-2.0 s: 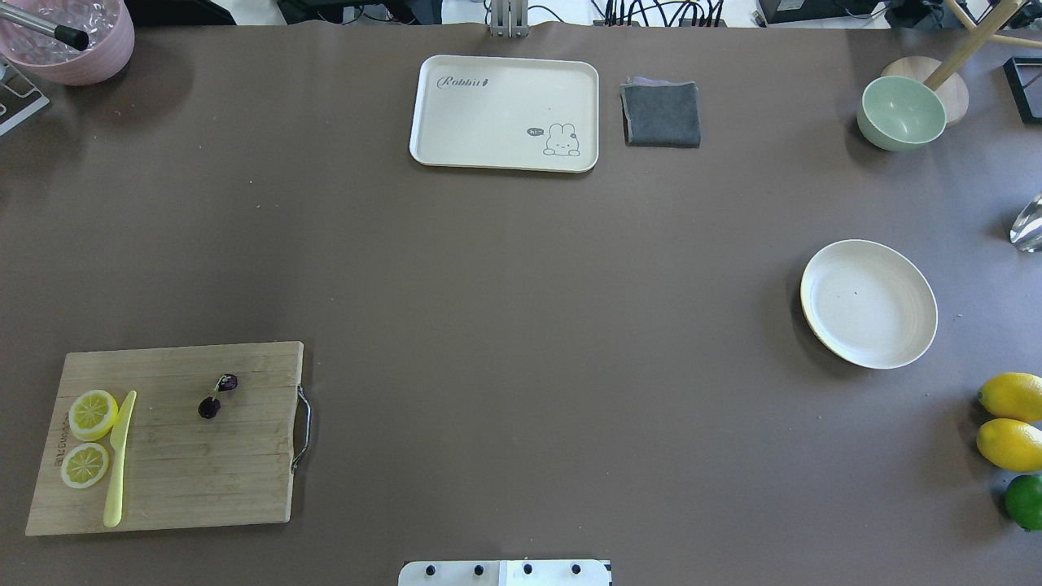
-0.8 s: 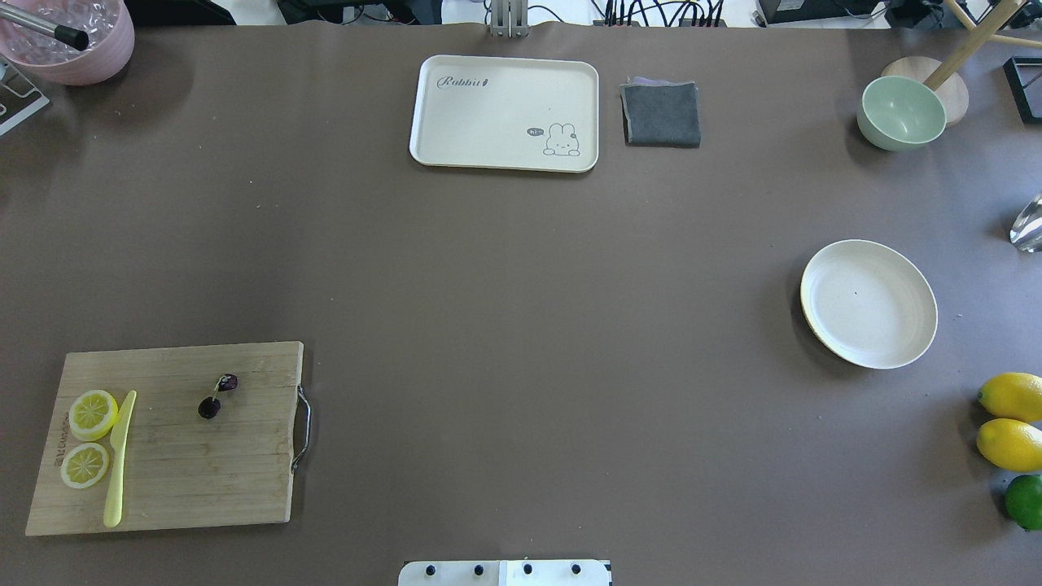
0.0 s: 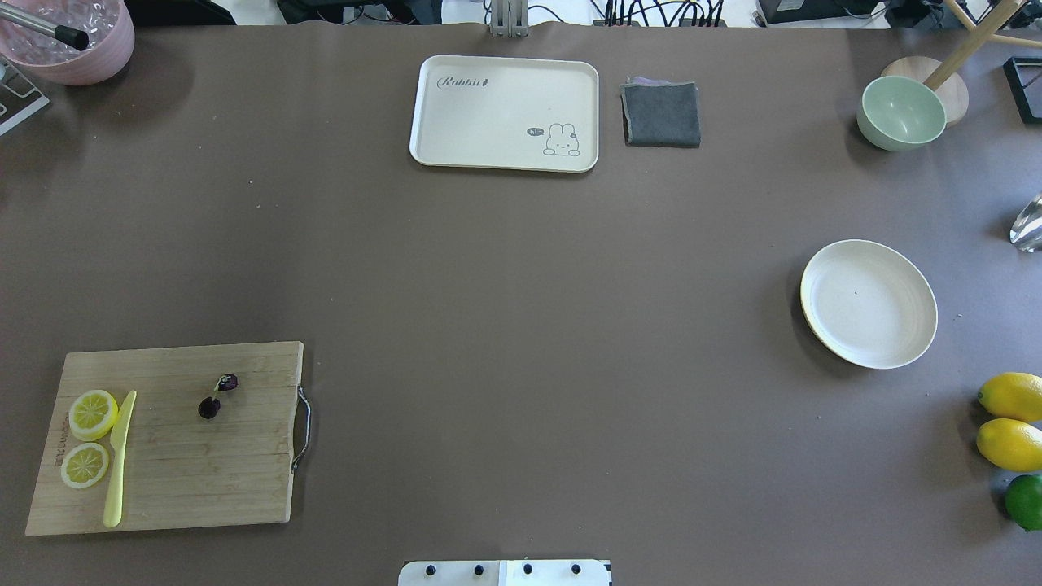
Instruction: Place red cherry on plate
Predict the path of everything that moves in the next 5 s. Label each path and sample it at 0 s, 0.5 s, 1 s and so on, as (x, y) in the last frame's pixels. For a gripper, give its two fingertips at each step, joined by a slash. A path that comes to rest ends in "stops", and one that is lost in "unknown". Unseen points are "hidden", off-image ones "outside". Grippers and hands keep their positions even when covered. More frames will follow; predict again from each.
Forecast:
round white plate: (869, 304) (869, 304) (869, 304) (869, 304) (869, 304) (869, 304) (869, 304) (862, 306) (849, 298) (807, 273) (714, 251)
robot's right gripper: outside outside outside (986, 235)/(1040, 225) (915, 262)/(962, 250) (902, 278)/(947, 264) (894, 285)/(935, 271) (904, 282)/(910, 280) (902, 281)/(904, 280) (869, 258)/(871, 257) (764, 212)/(766, 212)

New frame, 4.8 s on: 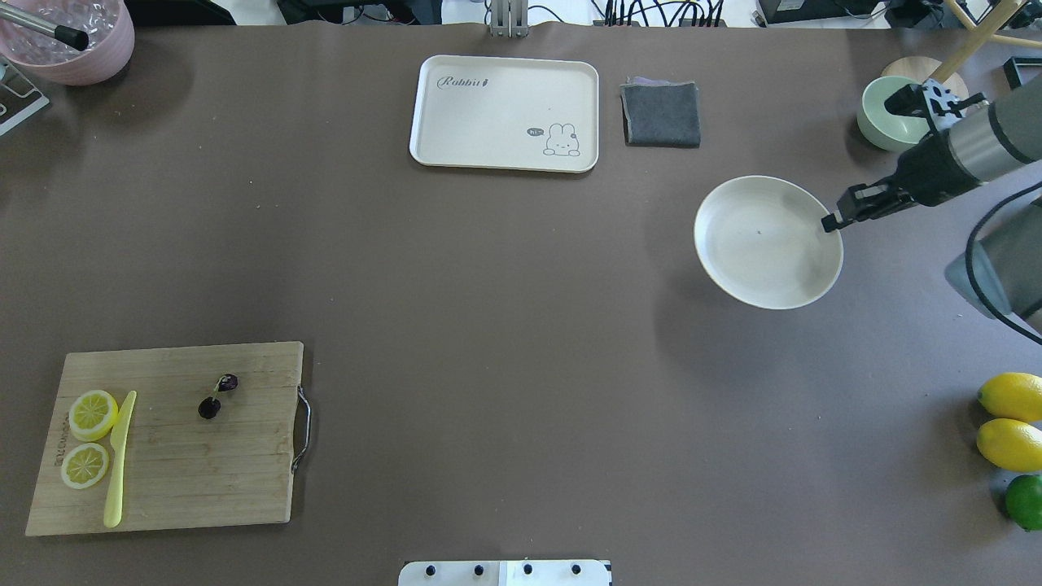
round white plate: (768, 243) (649, 262) (530, 281) (497, 296) (492, 301) stops
robot's left gripper: outside outside outside outside outside outside outside/(16, 193) (89, 287)/(154, 294) (165, 353)/(224, 368) (187, 374)/(235, 388) (186, 377)/(233, 391)
robot's right gripper: (825, 228)/(827, 228) (679, 223)/(681, 223) (582, 273)/(585, 273) (560, 290)/(563, 290) (553, 295)/(560, 295) (555, 260)/(604, 264) (625, 214)/(680, 222) (699, 209)/(753, 214) (717, 209)/(770, 214) stops

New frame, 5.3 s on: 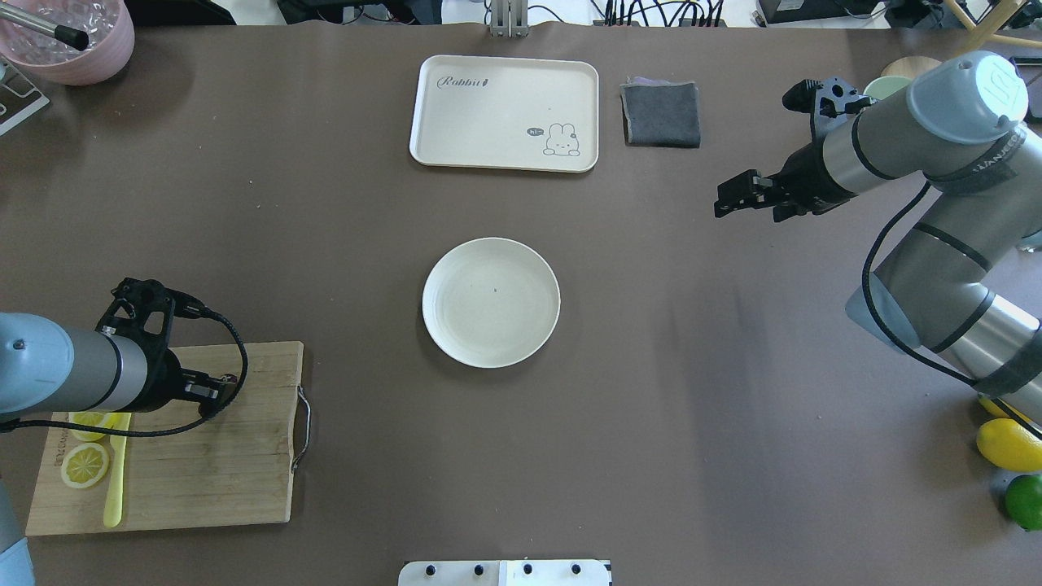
pair of dark red cherries: (218, 396) (218, 396) (218, 396) (218, 392) (211, 361) (307, 314) (413, 284) (482, 307) (498, 325) stops
robot's left gripper: (190, 378)/(232, 390) (196, 380)/(232, 390) (208, 381)/(230, 388) (213, 382)/(215, 383) (202, 350)/(204, 350) (289, 275)/(290, 276) (410, 272)/(412, 272) (482, 298)/(484, 298) (494, 314)/(503, 314) (458, 284)/(511, 280) (371, 220)/(435, 223)
robot's right gripper: (718, 211)/(771, 215) (720, 212)/(774, 216) (720, 213)/(774, 217) (719, 212)/(773, 216) (719, 212)/(773, 216) (721, 216)/(775, 220) (725, 219)/(779, 223) (725, 220)/(779, 224) (724, 219)/(778, 223) (724, 219)/(778, 223) (744, 216)/(799, 218)

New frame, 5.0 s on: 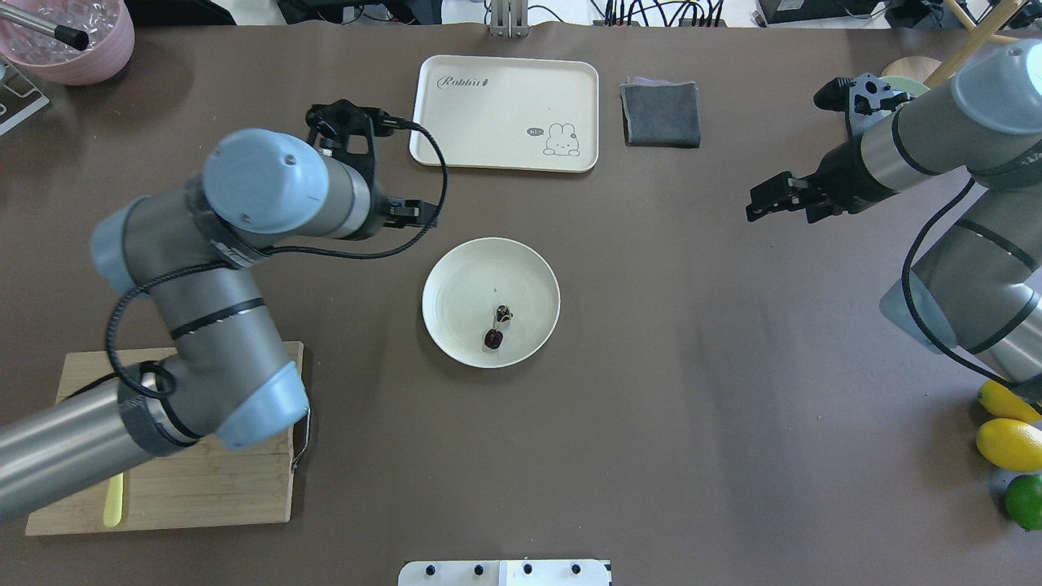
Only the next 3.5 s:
robot's left gripper: (357, 214)/(421, 218) (186, 169)/(250, 171) (31, 153)/(99, 148) outside outside outside stops
robot's right gripper: (751, 214)/(806, 216) (856, 190)/(916, 180) (1017, 191)/outside outside outside stops

